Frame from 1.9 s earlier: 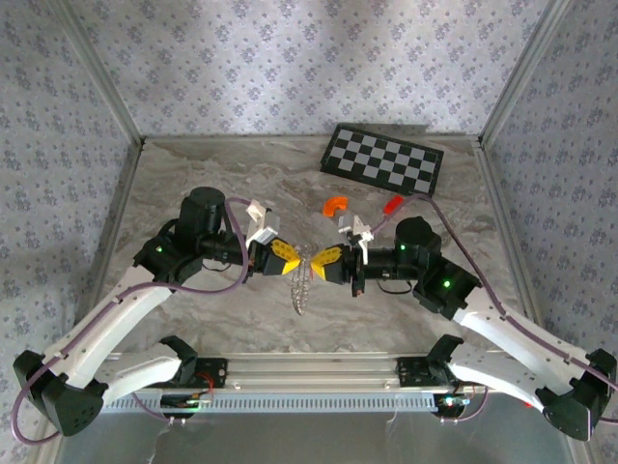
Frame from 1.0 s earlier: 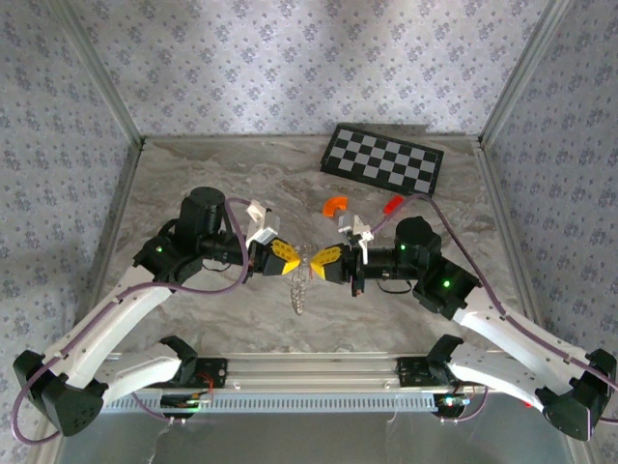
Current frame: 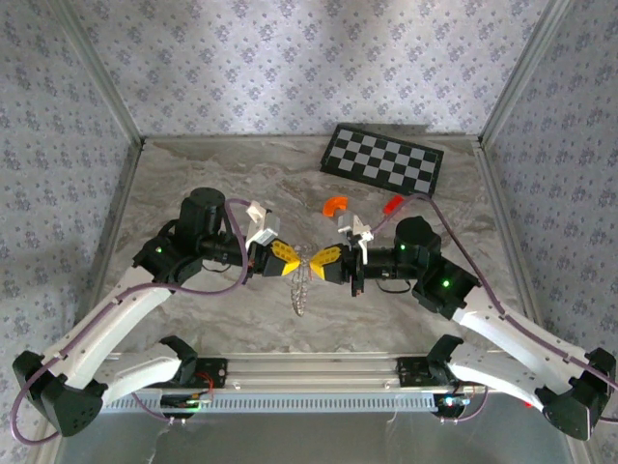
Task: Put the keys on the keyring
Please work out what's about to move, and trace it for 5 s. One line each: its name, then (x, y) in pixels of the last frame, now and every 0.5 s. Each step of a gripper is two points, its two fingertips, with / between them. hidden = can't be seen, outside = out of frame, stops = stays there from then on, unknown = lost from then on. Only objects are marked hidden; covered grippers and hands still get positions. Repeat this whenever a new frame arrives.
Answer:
robot's right gripper: (311, 264)/(311, 264) (312, 264)/(312, 264) (313, 264)/(313, 264) (311, 264)/(311, 264) (313, 264)/(313, 264) (311, 264)/(311, 264) (312, 264)/(312, 264) (312, 266)/(312, 266) (311, 266)/(311, 266) (312, 267)/(312, 267) (326, 267)/(326, 267)

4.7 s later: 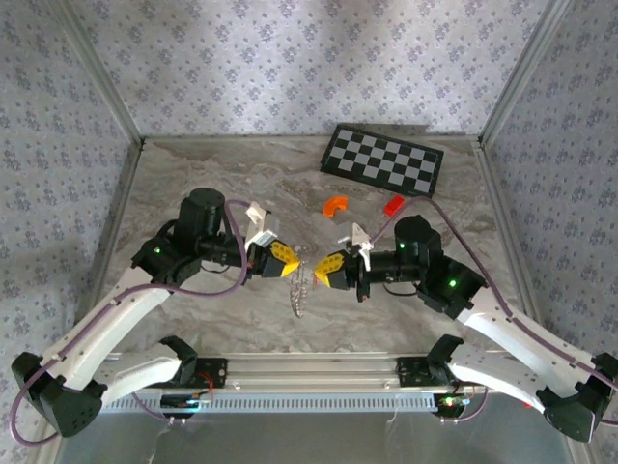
robot's right gripper: (316, 272)/(316, 272) (326, 264)/(326, 264) (319, 270)/(319, 270) (316, 271)/(316, 271) stops

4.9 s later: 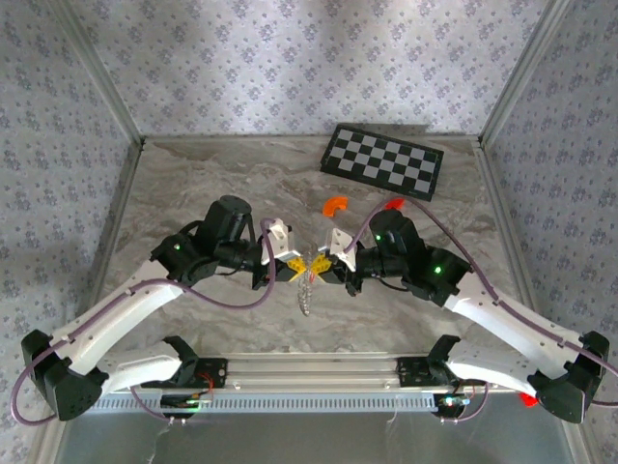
large metal keyring with small rings: (306, 279) (307, 281) (307, 280) (301, 279) (294, 278) (287, 276) (281, 278) (283, 277) stops
key with red tag: (312, 276) (312, 277) (312, 278) (321, 280) (334, 289) (345, 303) (347, 309) (344, 306) (340, 302) stops
robot's left gripper: (304, 269)/(304, 269) (304, 269)/(304, 269) (307, 269)/(307, 269) (305, 265)/(305, 265) (287, 259)/(287, 259) (281, 261)/(281, 261) stops
robot's right gripper: (312, 269)/(312, 269) (311, 271)/(311, 270) (311, 274)/(311, 274) (319, 270)/(319, 270) (334, 278)/(334, 278) (345, 293)/(345, 293) (347, 300)/(348, 300) (342, 298)/(342, 298) (336, 292)/(337, 292) (332, 292)/(337, 288) (335, 295)/(348, 290)

